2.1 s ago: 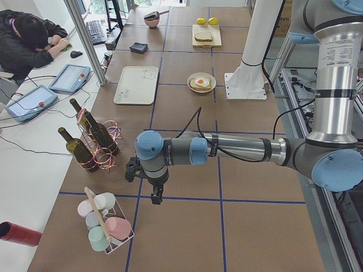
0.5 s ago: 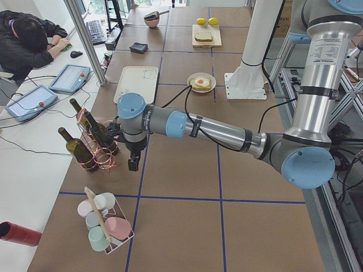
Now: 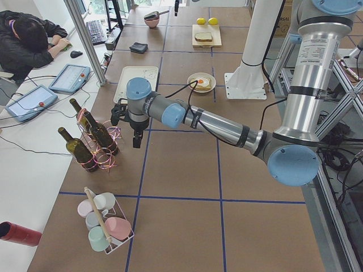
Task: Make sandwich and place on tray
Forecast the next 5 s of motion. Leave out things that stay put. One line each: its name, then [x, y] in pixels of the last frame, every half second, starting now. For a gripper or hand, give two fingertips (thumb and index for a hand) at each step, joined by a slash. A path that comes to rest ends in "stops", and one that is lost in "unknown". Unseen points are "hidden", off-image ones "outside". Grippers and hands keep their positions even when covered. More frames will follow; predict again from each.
plain bread slice: [204, 37] [204, 37] [204, 37] [204, 37] [204, 37] [204, 37] [204, 37] [203, 37] [203, 36] [199, 38] [191, 42]
hand (person's right) on the left: [66, 41]/[71, 44] [66, 41]/[71, 44] [66, 41]/[71, 44] [66, 41]/[71, 44] [66, 41]/[71, 44] [66, 41]/[71, 44] [66, 41]/[71, 44] [55, 39]/[61, 42] [45, 36]/[51, 40] [39, 39]/[45, 42] [39, 46]/[43, 49]
hand (person's left) on the right: [51, 44]/[48, 46] [51, 44]/[48, 46] [51, 44]/[48, 46] [51, 44]/[48, 46] [51, 44]/[48, 46] [51, 44]/[48, 46] [51, 44]/[48, 46] [45, 39]/[42, 42] [39, 34]/[37, 37] [34, 26]/[32, 28] [31, 15]/[29, 15]
robot's left gripper: [140, 144]/[143, 127] [147, 129]/[149, 114] [148, 125]/[150, 110] [148, 123]/[150, 108] [148, 123]/[150, 107] [148, 122]/[150, 107] [148, 122]/[150, 107] [148, 121]/[150, 106] [148, 121]/[150, 106] [148, 121]/[150, 106] [151, 120]/[153, 106]
robot's right gripper: [178, 19]/[179, 15] [192, 27]/[192, 23] [196, 31]/[196, 26] [198, 35]/[198, 30] [201, 35]/[201, 31] [204, 36]/[203, 32] [204, 37]/[204, 33] [204, 36]/[204, 35] [204, 36]/[204, 36] [202, 34]/[202, 33] [194, 36]/[193, 36]

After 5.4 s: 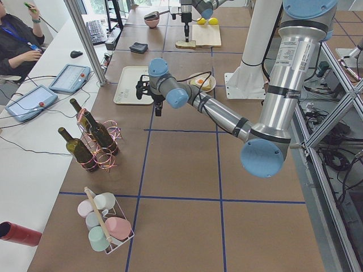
plain bread slice: [185, 44] [189, 55] [196, 70] [198, 75] [199, 78] stops
hand (person's right) on the left: [39, 50]/[43, 54] [32, 65]/[36, 67] stops
hand (person's left) on the right: [29, 8]/[27, 6] [24, 6]/[22, 3] [23, 6]/[19, 4] [23, 6]/[19, 4] [23, 6]/[19, 4] [23, 8]/[19, 5] [23, 9]/[19, 7] [23, 11]/[19, 9] [22, 11]/[18, 9] stops
robot's left gripper: [159, 116]/[160, 101] [165, 112]/[166, 98] [167, 110]/[167, 97] [167, 110]/[167, 96] [167, 109]/[167, 96] [174, 103]/[174, 90] [190, 95]/[188, 84] [199, 94]/[198, 88] [202, 95]/[201, 90] [205, 95]/[204, 91] [204, 92]/[204, 92]
robot's right gripper: [187, 43]/[187, 43] [193, 59]/[193, 59] [198, 72]/[198, 71] [199, 76]/[198, 75] [199, 76]/[198, 75] [193, 69]/[193, 64] [183, 56]/[183, 50] [180, 46]/[179, 40] stops

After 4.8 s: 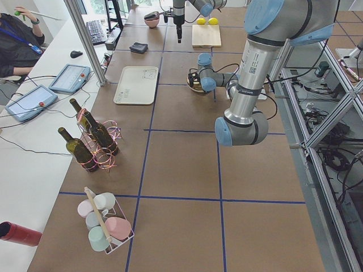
plain bread slice: [200, 80] [195, 76] [190, 72] [181, 70] [159, 74] [141, 78] [132, 80] stops
white plate with egg toast: [201, 83] [196, 79] [191, 74] [182, 72] [161, 76] [143, 79] [134, 82] stops
hand (person's left) on the right: [20, 11]/[15, 8] [21, 10]/[16, 8] [22, 8]/[17, 7] [23, 7]/[18, 6] [24, 7]/[20, 6] [25, 7]/[21, 5] [24, 5]/[20, 3] [21, 7]/[17, 5] stops
robot's left gripper: [205, 93]/[204, 92] [203, 91]/[203, 91] [200, 84]/[200, 84] [191, 81]/[191, 80] [169, 83]/[169, 82] [154, 85]/[153, 85] [147, 87]/[146, 86] [148, 88]/[146, 86] [158, 93]/[149, 83] [165, 101]/[160, 89] [156, 115]/[156, 102]
robot's right gripper: [180, 44]/[179, 38] [179, 42]/[179, 36] [181, 38]/[180, 32] [182, 30]/[181, 24] [180, 20]/[178, 14] [179, 14]/[176, 9] [178, 13]/[175, 8] [178, 13]/[175, 8] [177, 13]/[174, 8] [177, 9]/[175, 4] [177, 4]/outside

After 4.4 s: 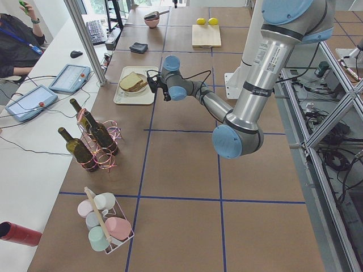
robot's left gripper: [165, 100]/[159, 87] [158, 110]/[157, 97] [147, 136]/[151, 123] [145, 174]/[153, 158] [154, 192]/[160, 173] [158, 196]/[164, 176] stops
robot's right gripper: [177, 10]/[175, 5] [177, 4]/outside [178, 4]/outside [180, 5]/[181, 1] [183, 5]/[184, 2] [183, 3]/[185, 0] [183, 2]/outside stops

